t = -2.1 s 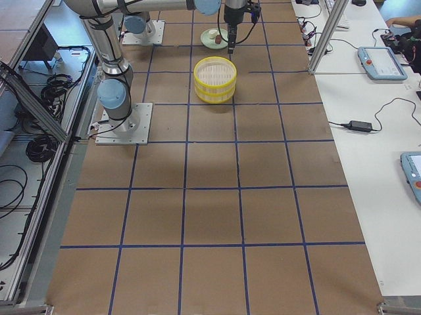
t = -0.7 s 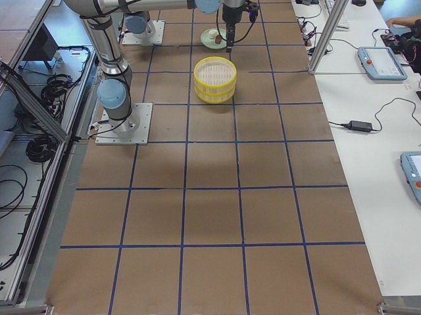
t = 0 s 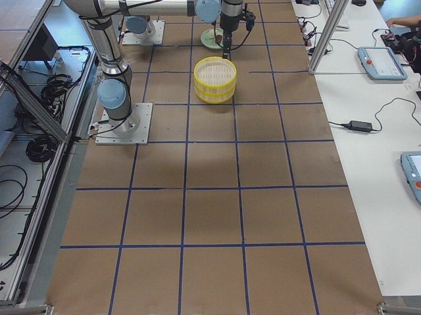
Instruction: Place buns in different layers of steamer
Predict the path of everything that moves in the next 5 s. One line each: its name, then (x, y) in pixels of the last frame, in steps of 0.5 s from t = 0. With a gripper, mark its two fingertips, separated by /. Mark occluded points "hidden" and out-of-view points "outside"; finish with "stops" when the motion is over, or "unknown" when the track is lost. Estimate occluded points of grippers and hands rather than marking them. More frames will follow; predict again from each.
yellow upper steamer layer: (215, 75) (215, 75) (215, 75) (215, 75) (216, 75) (220, 75) (224, 75) (224, 80) (222, 86) (220, 92) (222, 88)
right gripper: (226, 59)/(226, 56) (224, 74)/(224, 70) (223, 85)/(223, 81) (221, 89)/(221, 85) (220, 91)/(220, 88) (222, 91)/(222, 89) (225, 91)/(225, 89) (224, 97)/(224, 95) (223, 104)/(223, 102) (222, 111)/(222, 109) (224, 106)/(224, 104)
left gripper: outside outside (212, 25)/(218, 25) (212, 30)/(217, 30) (213, 32)/(217, 32) (214, 26)/(218, 26) (214, 21)/(219, 21) (215, 32)/(220, 32) (217, 48)/(221, 48) (218, 63)/(222, 63) (220, 57)/(224, 57)

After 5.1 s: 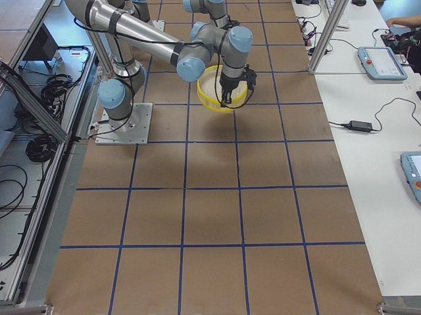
yellow upper steamer layer: (222, 87) (225, 77) (225, 73) (223, 74) (220, 75) (219, 76) stops
right gripper: (224, 106)/(224, 104) (226, 91)/(226, 89) (226, 86)/(226, 84) (224, 87)/(224, 85) (222, 88)/(222, 86) (220, 89)/(220, 86) (220, 89)/(220, 85) (222, 87)/(222, 83) (224, 85)/(224, 81) (227, 83)/(227, 79) (230, 81)/(230, 76)
left gripper: (220, 56)/(224, 56) (220, 43)/(225, 43) (219, 38)/(224, 38) (218, 37)/(223, 37) (217, 36)/(222, 36) (219, 27)/(224, 27) (220, 22)/(225, 22) (218, 29)/(223, 29) (217, 36)/(222, 36) (217, 43)/(221, 43) (219, 51)/(221, 50)

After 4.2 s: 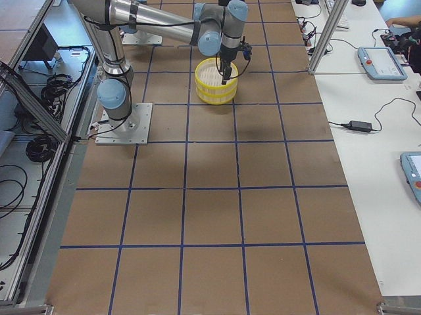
brown bun: hidden hidden hidden (222, 68) (223, 72) (224, 76) stops
right gripper: (224, 85)/(224, 80) (228, 82)/(228, 78) (232, 80)/(232, 75) (236, 77)/(236, 72) (236, 70)/(236, 66) (236, 62)/(236, 58) (236, 58)/(236, 54) stops
left gripper: (216, 39)/(221, 39) (218, 47)/(221, 46) (219, 54)/(221, 53) (221, 62)/(222, 60) outside outside outside outside outside outside outside

